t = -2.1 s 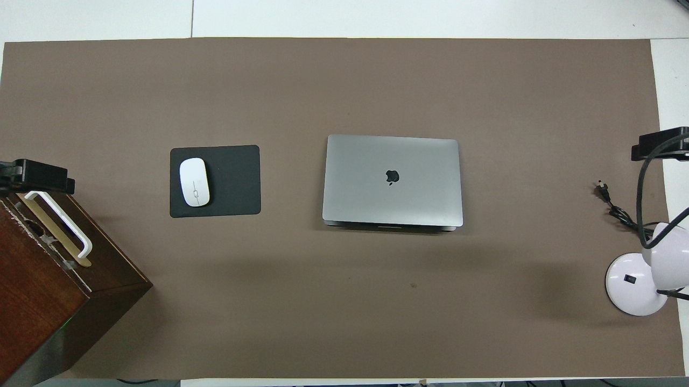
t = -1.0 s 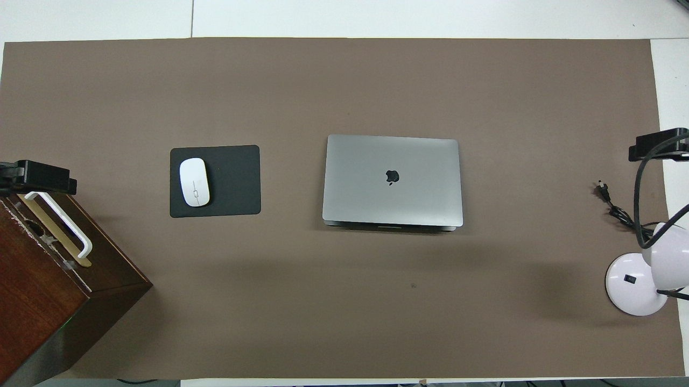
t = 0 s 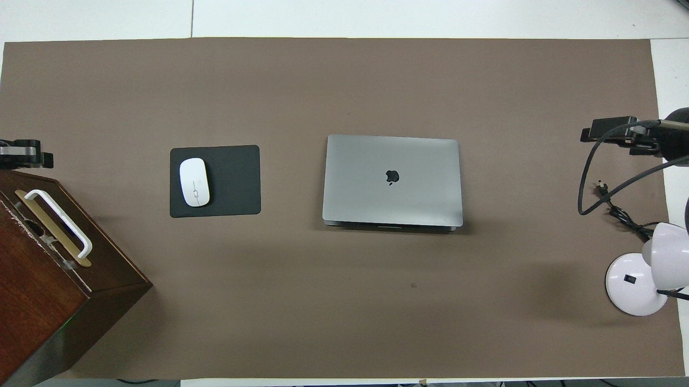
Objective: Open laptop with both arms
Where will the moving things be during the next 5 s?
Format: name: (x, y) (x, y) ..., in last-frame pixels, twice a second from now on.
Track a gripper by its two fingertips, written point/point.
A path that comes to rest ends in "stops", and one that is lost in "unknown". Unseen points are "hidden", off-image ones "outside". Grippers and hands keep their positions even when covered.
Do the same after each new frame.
robot's left gripper: (45, 159)/(44, 159) (57, 153)/(57, 153) (107, 165)/(107, 165) (169, 188)/(169, 188) (215, 209)/(215, 209) (244, 222)/(243, 221) (290, 227)/(289, 226) (303, 233)/(302, 233) (308, 232)/(307, 231) (318, 226)/(318, 225) (326, 224)/(326, 224)
robot's right gripper: (632, 146)/(585, 135) (600, 161)/(566, 136) (550, 175)/(537, 136) (478, 201)/(471, 162) (432, 232)/(428, 195) (434, 246)/(428, 210) (429, 248)/(421, 214) (429, 246)/(421, 212) (428, 244)/(419, 211) (424, 238)/(416, 205) (420, 232)/(412, 198)

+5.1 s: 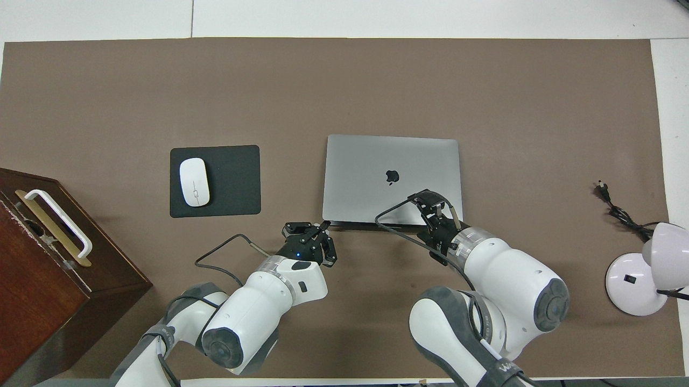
robot's right gripper: (420, 231)/(412, 198) (421, 231)/(412, 197) (422, 230)/(413, 197) (423, 230)/(414, 196) (425, 228)/(416, 194) (423, 224)/(415, 190) (418, 214)/(410, 179) (412, 194)/(405, 159) (413, 171)/(408, 134) (415, 150)/(412, 111) (418, 132)/(416, 91)

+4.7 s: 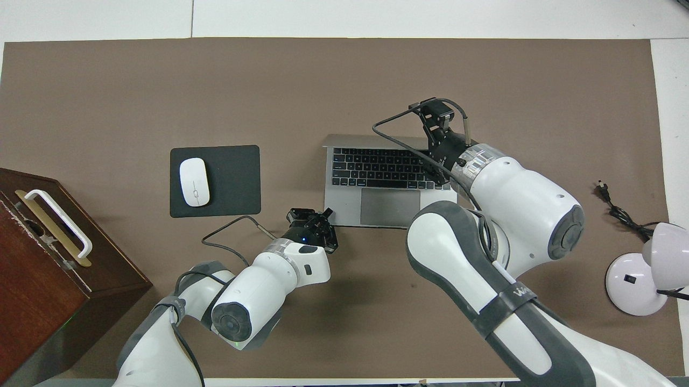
silver laptop: (395, 181) (395, 174) (395, 165) stops
robot's left gripper: (329, 210)/(329, 210) (329, 210)/(329, 210) (329, 210)/(329, 210) (329, 210)/(329, 210) (329, 210)/(329, 210) (332, 204)/(331, 203) (322, 194)/(322, 194) (278, 171)/(278, 171) (183, 146)/(160, 143) (133, 145)/(79, 143) (75, 159)/(13, 161)
robot's right gripper: (416, 142)/(414, 102) (420, 127)/(418, 85) (428, 113)/(426, 71) (427, 105)/(426, 63) (417, 109)/(415, 65) (404, 114)/(405, 65) (519, 115)/(518, 55) (675, 98)/(642, 62) outside/(654, 117) outside/(648, 139) outside/(656, 162)

